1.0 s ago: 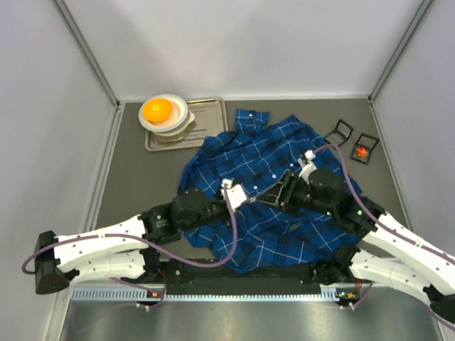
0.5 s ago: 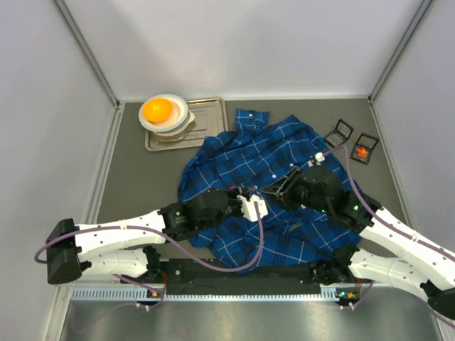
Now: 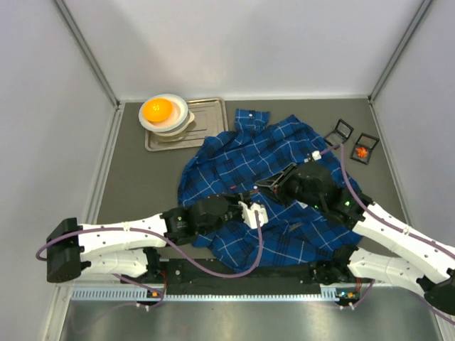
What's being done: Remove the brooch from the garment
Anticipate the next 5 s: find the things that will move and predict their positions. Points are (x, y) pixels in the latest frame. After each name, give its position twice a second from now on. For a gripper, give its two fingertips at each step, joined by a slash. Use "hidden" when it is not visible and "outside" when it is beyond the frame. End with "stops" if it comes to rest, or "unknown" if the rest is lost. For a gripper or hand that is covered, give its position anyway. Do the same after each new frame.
small round brown brooch: (252, 192) (250, 191) (250, 193) (250, 194) (250, 195) (254, 191) (261, 182) (297, 165) (322, 149) (334, 136) (336, 132)
left gripper: (249, 192)/(251, 195) (245, 191)/(247, 195) (245, 193)/(247, 196) (245, 194)/(247, 197) (244, 196)/(248, 199) (242, 196)/(248, 201) (239, 195)/(248, 207) (229, 184)/(242, 199) (211, 163)/(228, 180) (204, 157)/(222, 174) (203, 156)/(222, 173)
right gripper: (256, 183)/(257, 188) (258, 190)/(259, 193) (253, 191)/(255, 194) (249, 193)/(251, 196) (249, 194)/(251, 197) (254, 190)/(255, 194) (263, 181)/(262, 185) (298, 164)/(297, 169) (324, 149)/(321, 152) (336, 136)/(332, 138) (338, 132)/(333, 134)

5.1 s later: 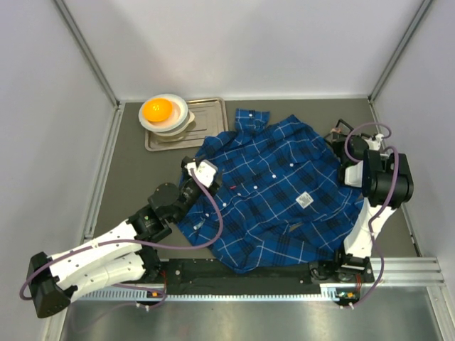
right gripper: (338, 132)/(333, 134) (337, 133)/(332, 136) (336, 133)/(331, 136) (336, 134)/(331, 138) (336, 134)/(331, 138) (336, 134)/(329, 139) (336, 133)/(329, 139) (336, 132)/(327, 139) (338, 132)/(327, 139) (332, 134)/(322, 143) (313, 136)/(308, 149)

